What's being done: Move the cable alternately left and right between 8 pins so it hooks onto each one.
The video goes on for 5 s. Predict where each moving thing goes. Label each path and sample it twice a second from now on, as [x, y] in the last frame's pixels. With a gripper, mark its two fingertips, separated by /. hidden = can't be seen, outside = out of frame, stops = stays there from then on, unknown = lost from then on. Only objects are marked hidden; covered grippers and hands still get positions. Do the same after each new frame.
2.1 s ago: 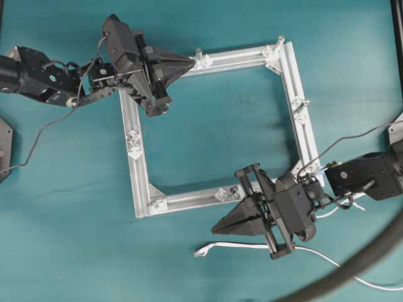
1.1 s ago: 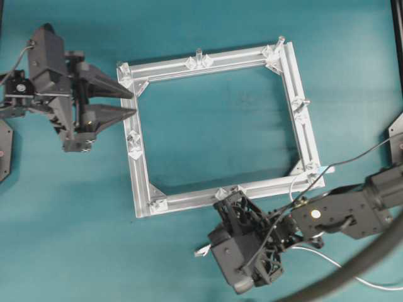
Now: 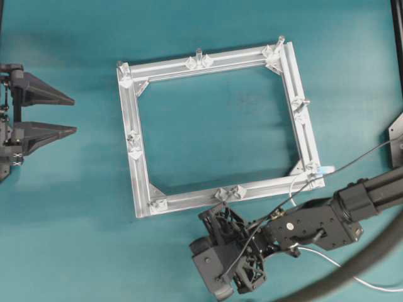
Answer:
white cable: [334, 242] [340, 241] [344, 232] [334, 222] [326, 219] [319, 219] [308, 218] [295, 217] [282, 210] [276, 207] [267, 202]
robot's left gripper: [66, 93]/[68, 130] [61, 95]/[62, 132] [55, 96]/[55, 133] [48, 98]/[48, 134] [42, 100]/[42, 135] stops
robot's right gripper: [204, 260]/[199, 248] [227, 243]/[225, 233] [243, 176]/[248, 168] [206, 148]/[211, 140] [187, 167]/[186, 158] [193, 210]/[187, 202] [162, 243]/[155, 236] [129, 270]/[124, 262] [90, 227]/[90, 217] [94, 180]/[98, 172] [129, 153]/[135, 145]

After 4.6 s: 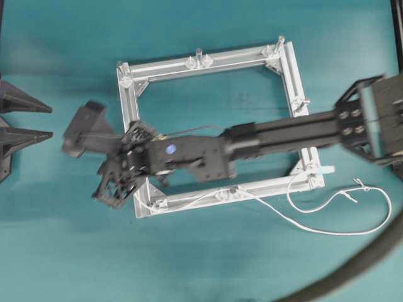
white cable: [275, 206] [265, 201] [255, 196] [244, 191] [227, 186] [214, 185] [210, 182] [208, 180] [205, 175] [200, 170] [196, 165]
robot's right gripper: [102, 171]/[106, 163] [135, 150]/[141, 143] [137, 114]/[143, 107] [107, 112]/[111, 104] [89, 74]/[93, 66] [87, 45]/[91, 38] [102, 29]/[108, 22] [118, 44]/[124, 37] [132, 64]/[138, 58] [130, 78]/[136, 70] [160, 85]/[165, 77]

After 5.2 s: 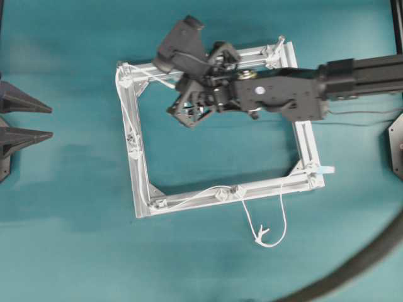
white cable: [194, 162] [192, 151] [193, 140] [195, 132] [197, 128] stops
robot's right gripper: [175, 86]/[181, 79] [227, 94]/[232, 87] [262, 92]/[268, 86] [289, 65]/[296, 58] [290, 29]/[296, 21] [294, 27]/[299, 18] [287, 27]/[291, 19] [288, 39]/[293, 32] [286, 53]/[293, 50] [288, 60]/[295, 62] [286, 70]/[293, 72]

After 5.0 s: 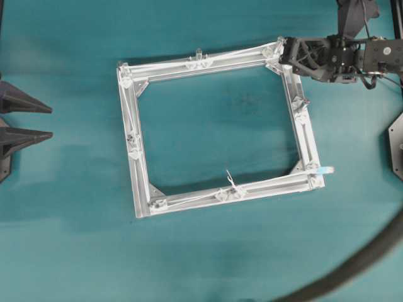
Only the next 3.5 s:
robot's right gripper: [286, 70]/[293, 72] [286, 71]/[293, 73] [284, 70]/[308, 77] [288, 56]/[311, 60] [286, 65]/[304, 62] [295, 80]/[311, 64] [305, 95]/[315, 68] [313, 103]/[321, 75]

